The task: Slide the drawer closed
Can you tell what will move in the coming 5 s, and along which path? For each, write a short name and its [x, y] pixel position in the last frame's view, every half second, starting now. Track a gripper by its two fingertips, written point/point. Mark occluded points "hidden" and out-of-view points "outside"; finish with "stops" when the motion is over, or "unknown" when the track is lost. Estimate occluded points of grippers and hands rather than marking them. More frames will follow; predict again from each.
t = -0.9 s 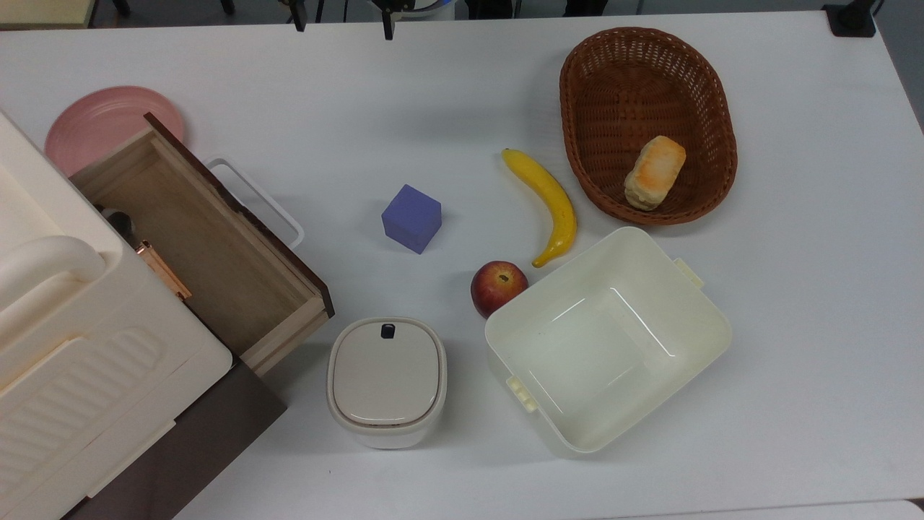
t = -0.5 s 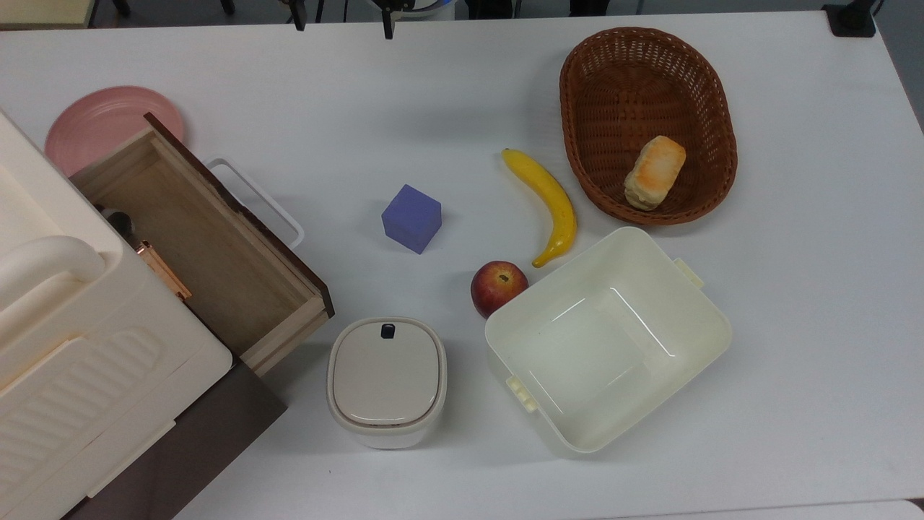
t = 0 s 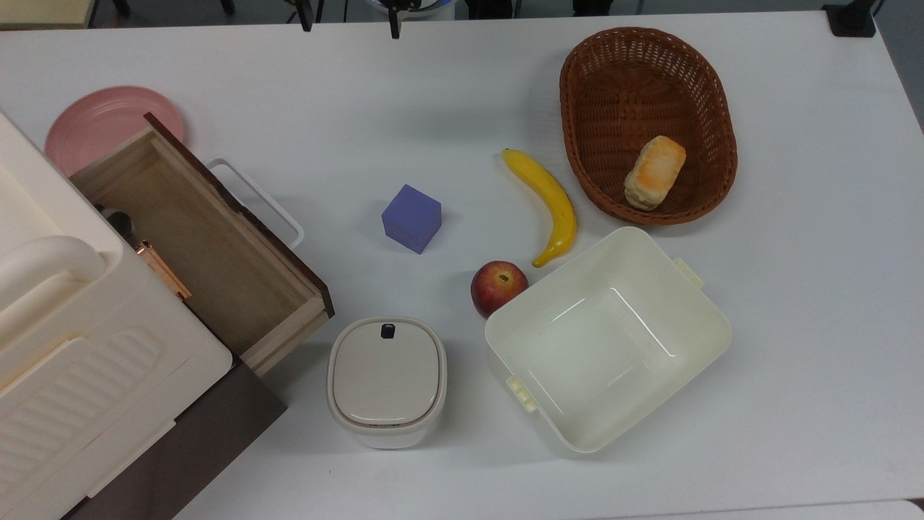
wooden drawer with white handle: [185, 256] [185, 256] [185, 256] [185, 256] [185, 256] [185, 256] [184, 256] [172, 261] [159, 270] [143, 284] [132, 292]
gripper: [313, 26]/[394, 32] [342, 37]/[381, 41] [353, 51]/[354, 51] [314, 123]/[314, 123] [317, 151]/[317, 151] [315, 179]/[315, 179] [289, 196]/[289, 197] [267, 208]/[268, 208] [254, 211]/[255, 212] [237, 226]/[237, 226] [230, 235]/[230, 235]

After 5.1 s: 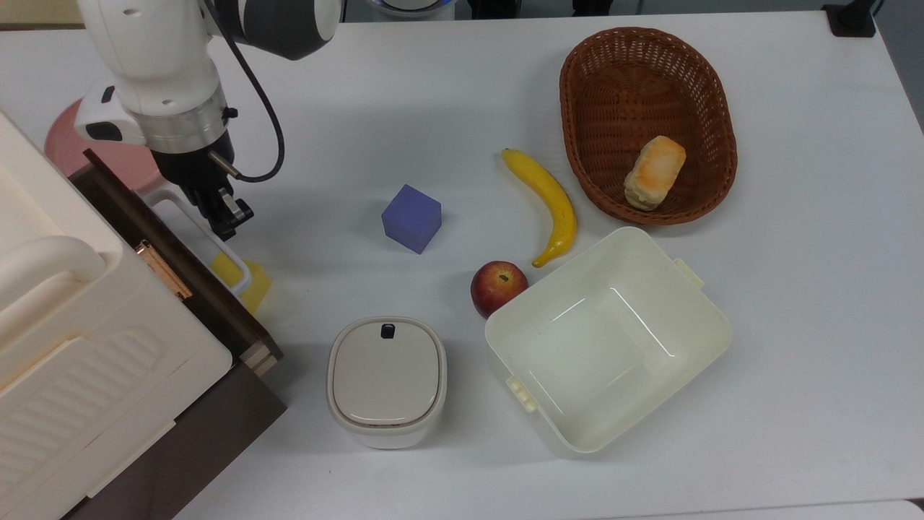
wooden drawer with white handle: [130, 293] [118, 303] [114, 305] [109, 310] [102, 316] stops
gripper: [226, 236]/[227, 236] [215, 242]/[216, 243] [214, 245]/[214, 246] [209, 249]/[210, 249] [199, 257]/[199, 258] [200, 258]/[200, 258] [321, 272]/[322, 272] [404, 208]/[404, 208] [337, 124]/[358, 124] [306, 71]/[389, 74] [272, 48]/[353, 55]

